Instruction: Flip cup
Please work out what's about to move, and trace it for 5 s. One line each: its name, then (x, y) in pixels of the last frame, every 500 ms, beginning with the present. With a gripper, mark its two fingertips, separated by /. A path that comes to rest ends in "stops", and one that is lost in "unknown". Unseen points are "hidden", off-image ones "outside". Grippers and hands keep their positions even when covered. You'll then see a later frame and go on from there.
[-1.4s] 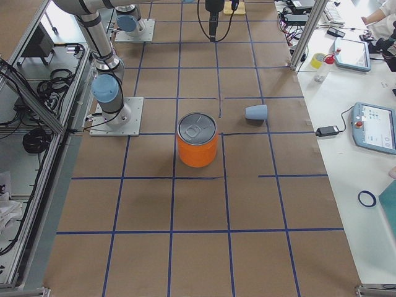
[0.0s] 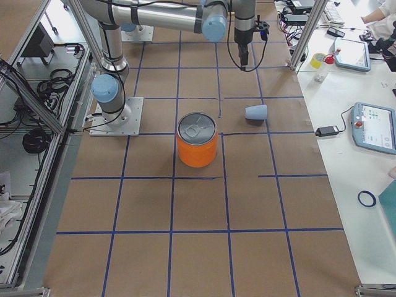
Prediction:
light blue cup: (256, 113) (256, 113) (256, 113) (256, 112) (256, 111) (256, 110) (253, 98) (243, 60) (237, 56) (232, 55) (228, 54)
robot's right gripper: (242, 59)/(244, 71) (260, 93)/(262, 106) (261, 99)/(262, 113) (260, 104)/(262, 117) (260, 108)/(262, 121) (260, 108)/(262, 121) (261, 92)/(265, 102) (245, 59)/(253, 66) (225, 50)/(237, 53) (222, 51)/(234, 51) (221, 55)/(233, 54)

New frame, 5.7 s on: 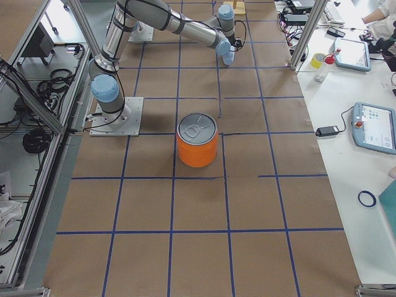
light blue cup: (228, 54) (228, 54) (228, 54) (228, 54) (228, 54) (228, 54) (228, 54) (229, 53) (231, 47) (233, 39) (237, 28)
robot's left gripper: outside outside outside/(217, 0) (223, 9)/(227, 14) (227, 31)/(231, 32) (225, 45)/(229, 47) (224, 51)/(227, 53) (228, 50)/(230, 51) (232, 46)/(233, 46) (236, 33)/(236, 33) (240, 21)/(240, 21)
robot's right gripper: (222, 53)/(236, 52) (227, 42)/(242, 41) (236, 35)/(252, 37) (227, 32)/(241, 37) (222, 33)/(232, 42) (221, 30)/(225, 43) (218, 29)/(218, 42) (215, 30)/(214, 43) (214, 31)/(214, 44) (216, 32)/(216, 44) (221, 32)/(221, 44)

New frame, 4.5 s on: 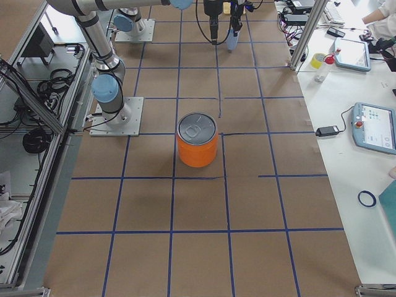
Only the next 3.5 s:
light blue cup: (233, 40) (237, 29) (241, 19) (239, 22) (238, 25) stops
robot's left gripper: (236, 33)/(236, 34) (240, 21)/(240, 22) (243, 18)/(243, 19) (240, 22)/(240, 23) (238, 20)/(239, 23) (231, 2)/(235, 11) outside outside

